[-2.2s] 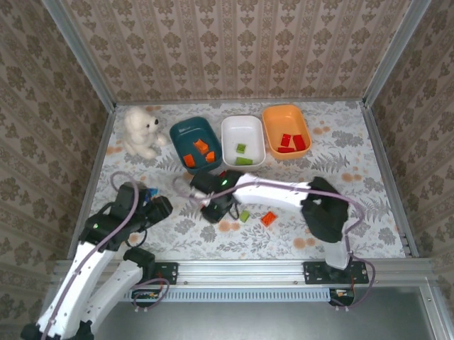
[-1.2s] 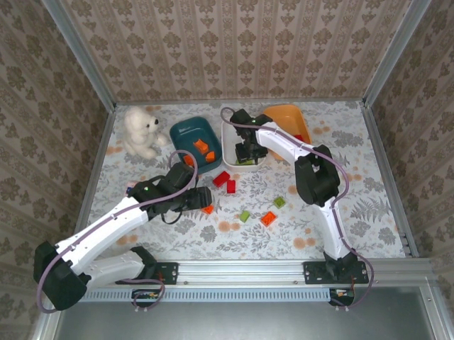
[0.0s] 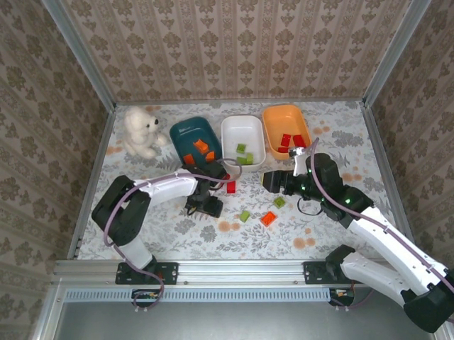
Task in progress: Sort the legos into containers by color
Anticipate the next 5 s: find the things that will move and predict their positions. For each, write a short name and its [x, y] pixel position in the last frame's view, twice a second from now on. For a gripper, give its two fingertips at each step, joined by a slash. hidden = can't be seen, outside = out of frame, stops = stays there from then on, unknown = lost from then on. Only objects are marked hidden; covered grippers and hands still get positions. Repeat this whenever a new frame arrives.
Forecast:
robot's left gripper: [197, 208]/[214, 214] [202, 207]/[211, 210] [194, 150]/[204, 151] [185, 145]/[193, 145] [184, 146]/[194, 146] [184, 141]/[199, 140] [200, 143]/[219, 143] [203, 189]/[221, 192] [204, 188]/[222, 190] [195, 180]/[213, 177] [186, 182]/[203, 179]
robot's right gripper: [262, 177]/[278, 176] [264, 179]/[280, 179] [264, 173]/[279, 173] [262, 173]/[278, 172] [262, 175]/[279, 175] [264, 177]/[282, 177] [278, 191]/[295, 198] [275, 199]/[287, 209] [274, 194]/[280, 198] [243, 141]/[250, 142] [246, 138]/[252, 140]

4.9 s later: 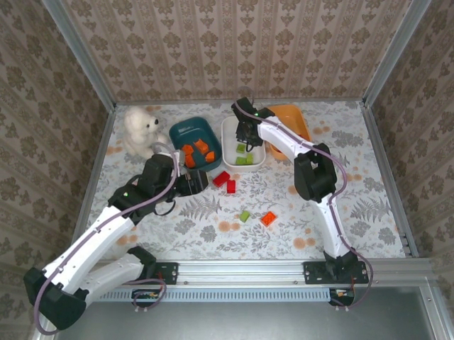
long orange lego brick: [268, 218] [268, 218] [268, 218] hidden hidden hidden hidden hidden [192, 132] stops
robot's left gripper: [188, 181]/[205, 177] [182, 185]/[200, 182] [182, 186]/[200, 182] [199, 184]/[217, 183] [251, 210]/[265, 222] [259, 213]/[271, 226] [262, 212]/[267, 217] [205, 140]/[212, 141] [188, 131]/[195, 131] [186, 134]/[198, 132] [176, 120]/[192, 114]
robot's right gripper: [245, 138]/[251, 140] [243, 137]/[255, 141] [237, 105]/[251, 109] [258, 142]/[274, 142] [296, 181]/[309, 183] [309, 182]/[322, 184] [306, 182]/[320, 185] [274, 177]/[289, 180] [253, 170]/[268, 171] [235, 184]/[252, 182] [223, 191]/[242, 188]

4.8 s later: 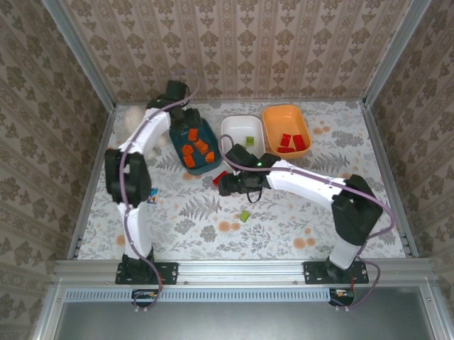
robot's left gripper: [182, 126]/[196, 122] [170, 157]/[185, 148] [167, 178]/[180, 168] [188, 187]/[203, 182] [213, 176]/[229, 176] [227, 189]/[244, 194] [238, 201]/[254, 211] [237, 211]/[250, 222] [244, 210]/[249, 213] [232, 155]/[237, 156] [237, 129]/[243, 129]
robot's right gripper: [225, 189]/[243, 186] [225, 194]/[241, 192] [227, 190]/[236, 189] [247, 177]/[255, 176] [279, 127]/[286, 129] [274, 129]/[281, 132] [277, 117]/[289, 121] [290, 139]/[303, 145] [288, 162]/[300, 168] [282, 166]/[292, 170] [271, 158]/[283, 162]

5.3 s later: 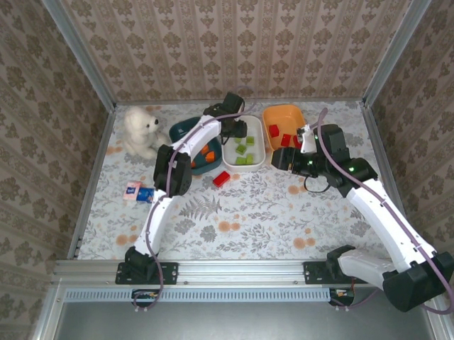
long red lego brick: [221, 178] [221, 178] hidden hidden hidden hidden hidden hidden hidden hidden [289, 126]
robot's left gripper: [233, 133]/[242, 133] [228, 124]/[242, 123] [171, 156]/[190, 150] [153, 201]/[172, 193] [154, 207]/[174, 200] [154, 207]/[174, 200] [163, 209]/[181, 202] [188, 190]/[207, 184] [198, 170]/[217, 163] [196, 171]/[215, 164] [184, 174]/[205, 165]
robot's right gripper: [271, 159]/[283, 162] [242, 182]/[259, 180] [213, 182]/[234, 182] [211, 181]/[231, 184] [211, 178]/[229, 182] [219, 181]/[226, 182] [225, 183]/[233, 183] [270, 134]/[277, 136] [287, 123]/[294, 124] [283, 127]/[293, 129] [276, 114]/[300, 120]

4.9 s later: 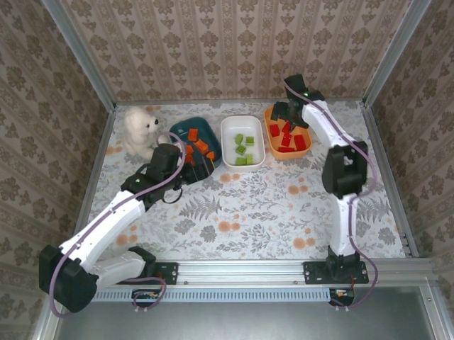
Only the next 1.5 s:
robot's left gripper: [190, 173]/[210, 165] [138, 190]/[164, 177] [126, 186]/[152, 183] [134, 163]/[159, 161]
robot's right gripper: [277, 117]/[298, 122] [305, 147]/[332, 154] [312, 169]/[338, 171] [308, 162]/[333, 164]

